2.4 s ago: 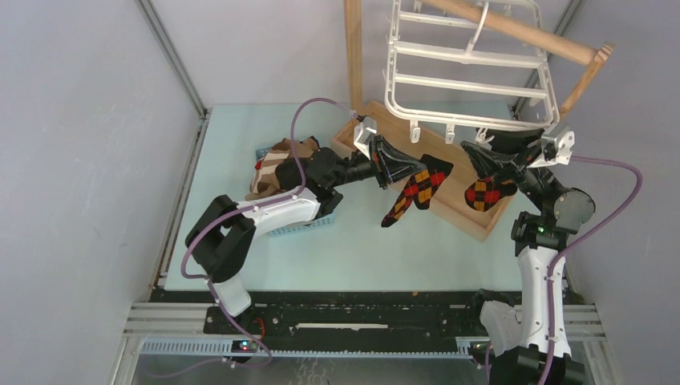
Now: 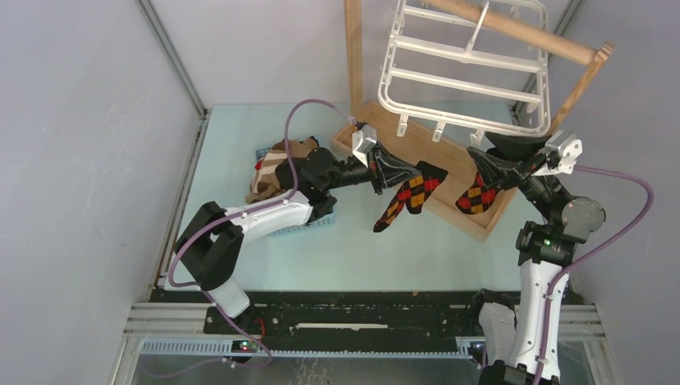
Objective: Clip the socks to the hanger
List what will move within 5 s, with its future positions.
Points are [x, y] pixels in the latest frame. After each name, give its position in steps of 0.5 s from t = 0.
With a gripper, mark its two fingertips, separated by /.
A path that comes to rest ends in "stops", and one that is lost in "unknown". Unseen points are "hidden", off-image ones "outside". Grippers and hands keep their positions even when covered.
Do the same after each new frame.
black, red and orange argyle sock: [412, 194] [413, 194] [413, 195] [416, 194] [417, 195] [415, 194] [411, 192] [406, 191] [401, 189] stops
black, red and orange argyle sock: [487, 184] [493, 181] [499, 178] [498, 180] [495, 182] [494, 181] [496, 180] [495, 180] stops
robot's left gripper: [421, 171]/[421, 171] [421, 171]/[421, 171] [423, 173]/[423, 173] [425, 172]/[425, 172] [426, 174]/[426, 174] [426, 174]/[426, 174] [420, 170]/[420, 170] [410, 170]/[410, 170] [407, 166]/[407, 166] stops
robot's right gripper: [471, 146]/[487, 131] [472, 139]/[488, 127] [470, 139]/[488, 126] [472, 142]/[491, 128] [471, 146]/[489, 130] [469, 154]/[489, 138] [464, 179]/[483, 162] [453, 202]/[473, 182] [446, 215]/[463, 192] [463, 176]/[486, 157] [475, 152]/[497, 137]

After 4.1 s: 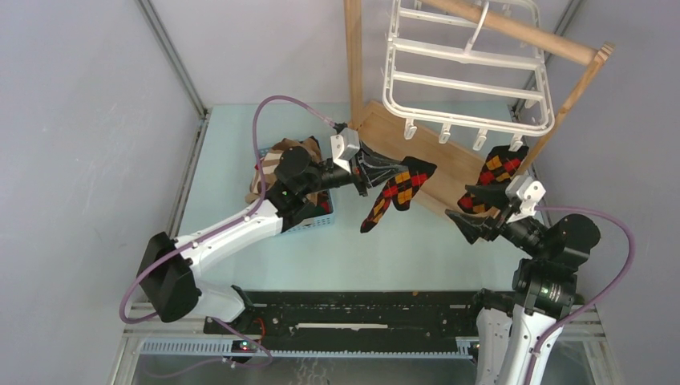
black, red and orange argyle sock: [401, 189] [399, 188] [398, 186] [400, 187] [401, 189] [402, 188] [403, 187] [406, 188] [414, 189] [421, 189] [414, 192]
robot's left gripper: [407, 166]/[407, 166] [408, 165]/[408, 165] [407, 164]/[407, 164] [408, 167]/[408, 167] [409, 165]/[409, 165] [410, 165]/[410, 165] [411, 164]/[411, 164] [413, 164]/[413, 164] [425, 165]/[425, 165] [431, 165]/[431, 165] [431, 169]/[431, 169]
robot's right gripper: [448, 208]/[466, 186] [469, 166]/[492, 149] [474, 149]/[495, 134] [471, 142]/[490, 128] [472, 136]/[491, 124] [472, 133]/[490, 122] [473, 131]/[489, 121] [478, 128]/[483, 125] [473, 130]/[476, 128] [474, 133]/[477, 132] [469, 146]/[486, 139]

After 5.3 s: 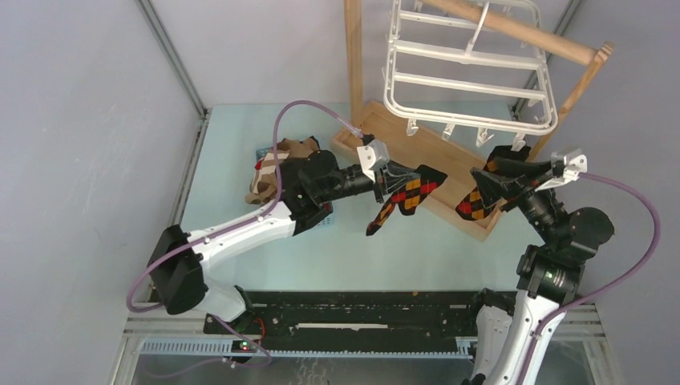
black, red and orange argyle sock: [409, 196] [412, 197] [415, 199] [421, 198] [429, 199] [442, 204] [459, 205] [471, 203] [475, 197] stops
black, red and orange argyle sock: [490, 185] [492, 184] [494, 182] [495, 181] [496, 181] [496, 181] [495, 180] [488, 181] [473, 186] [459, 186] [449, 185]
robot's left gripper: [420, 174]/[420, 174] [416, 171]/[416, 171] [424, 176]/[424, 176] [430, 173]/[430, 173] [433, 171]/[433, 171] [414, 146]/[425, 177] [447, 141]/[454, 167] [465, 133]/[473, 154] [461, 124]/[473, 144] [448, 125]/[462, 148] [441, 118]/[447, 144]
robot's right gripper: [474, 167]/[495, 157] [442, 215]/[457, 193] [445, 183]/[459, 168] [445, 181]/[453, 170] [452, 173]/[452, 173] [466, 191]/[466, 191] [486, 183]/[486, 183] [489, 178]/[489, 178] [496, 168]/[496, 168] [499, 162]/[499, 162] [496, 163]/[496, 163]

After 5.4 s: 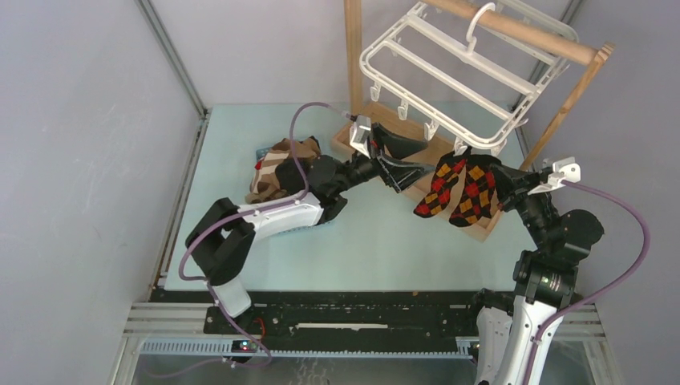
robot's left gripper: [427, 143]/[433, 164] [411, 145]/[414, 163] [415, 123]/[413, 145] [426, 113]/[419, 137] [435, 118]/[425, 141] [437, 115]/[426, 138] [438, 109]/[427, 128] [437, 105]/[427, 122] [439, 112]/[428, 129] [439, 116]/[430, 130] [438, 118]/[432, 126]

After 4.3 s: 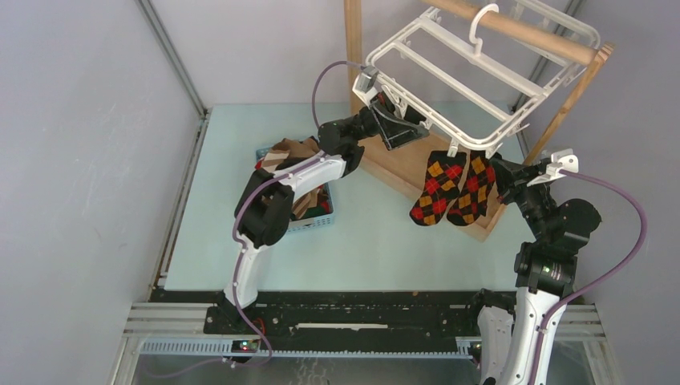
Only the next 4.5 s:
black, red and orange argyle sock: [438, 189] [437, 186] [435, 183] [434, 181] [431, 180] [428, 180] [425, 181] [429, 172] [425, 176] [423, 179]
robot's left gripper: [439, 115]/[429, 131] [438, 118]/[431, 127] [438, 117]/[431, 125] [436, 129]/[428, 139] [435, 122]/[427, 132] [431, 104]/[421, 113] [431, 101]/[420, 109] [430, 103]/[421, 109] [431, 106]/[420, 113] [429, 108]/[418, 114]

